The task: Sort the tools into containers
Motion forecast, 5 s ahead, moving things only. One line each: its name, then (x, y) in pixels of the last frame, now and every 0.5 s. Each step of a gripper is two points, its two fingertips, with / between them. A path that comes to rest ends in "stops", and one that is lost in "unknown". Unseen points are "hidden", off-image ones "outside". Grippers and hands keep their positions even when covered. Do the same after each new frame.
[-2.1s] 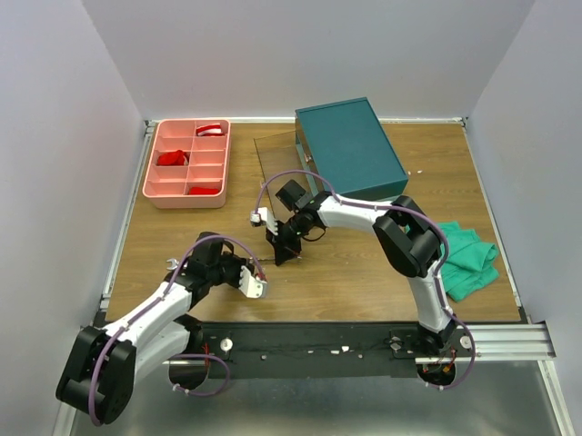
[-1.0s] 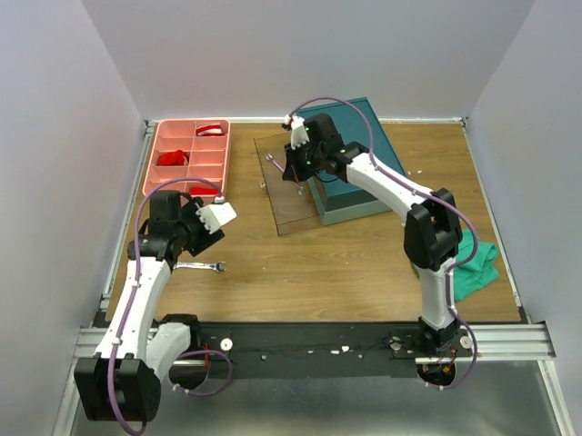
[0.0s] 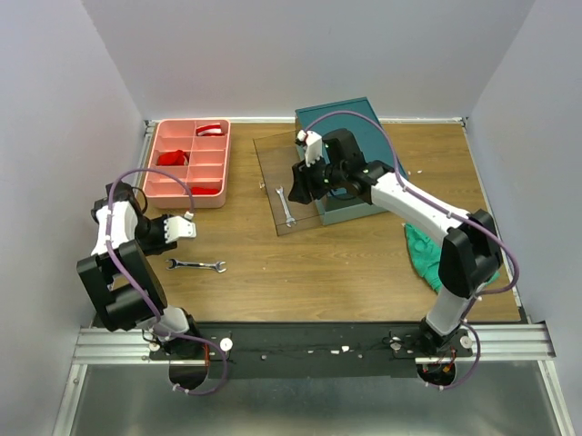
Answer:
large silver wrench: (196, 265) (196, 265) (196, 265) (202, 265) (224, 272) (248, 279) (252, 275) (256, 271) (258, 271) stops
robot's left gripper: (160, 239)/(161, 253) (166, 246)/(165, 259) (170, 254)/(168, 264) (180, 255)/(179, 257) (202, 259)/(202, 259) (223, 265)/(223, 265) (226, 259)/(226, 259) (230, 257)/(230, 257) (230, 259)/(230, 259) (231, 260)/(231, 260) (231, 255)/(231, 255)
robot's right gripper: (289, 198)/(299, 190) (298, 208)/(310, 198) (301, 209)/(312, 199) (303, 210)/(315, 200) (309, 225)/(317, 212) (292, 254)/(296, 239) (268, 277)/(268, 265) (253, 284)/(253, 274) (245, 280)/(246, 270) (251, 270)/(252, 258) (249, 271)/(250, 267)

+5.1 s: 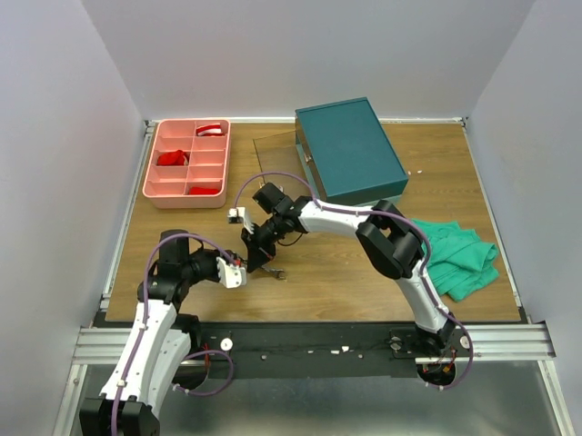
large silver wrench: (260, 267) (266, 228) (284, 177) (289, 186) (291, 192) (293, 195) (292, 195) (292, 195) (295, 195) (302, 193) hidden
transparent drawer: (287, 183) (287, 183) (287, 183) (287, 183) (287, 183) (287, 183) (287, 183) (286, 183) (291, 182) (313, 177) (329, 174)
robot's left gripper: (231, 252)/(231, 253) (193, 188)/(221, 210) (197, 188)/(227, 204) (203, 190)/(232, 203) (231, 185)/(240, 188) (256, 188)/(256, 188) (286, 185)/(286, 185) (267, 172)/(267, 172) (264, 197)/(264, 197) (294, 185)/(294, 185) (311, 183)/(311, 183)
robot's right gripper: (248, 269)/(248, 269) (258, 210)/(258, 210) (278, 172)/(278, 172) (279, 176)/(293, 170) (360, 110)/(360, 110) (402, 143)/(402, 143) (389, 151)/(389, 151) stops

